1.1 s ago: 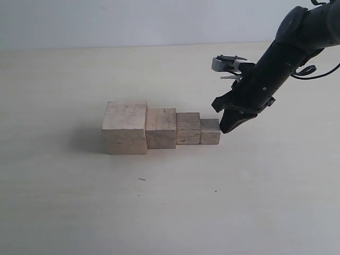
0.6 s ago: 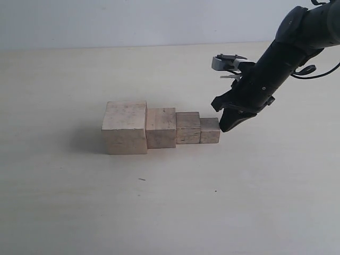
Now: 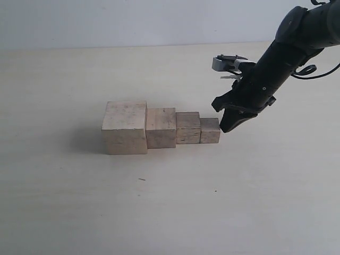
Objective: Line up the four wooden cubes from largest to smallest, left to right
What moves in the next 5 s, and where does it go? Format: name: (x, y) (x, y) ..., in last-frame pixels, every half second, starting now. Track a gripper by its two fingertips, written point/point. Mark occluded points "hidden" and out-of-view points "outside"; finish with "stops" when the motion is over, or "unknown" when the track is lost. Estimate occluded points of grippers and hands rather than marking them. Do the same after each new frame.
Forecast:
robot's right gripper: (223, 130)/(223, 130) (223, 131)/(223, 131) (222, 130)/(222, 130) (233, 127)/(233, 127) (279, 25)/(279, 25) outside outside outside outside outside outside

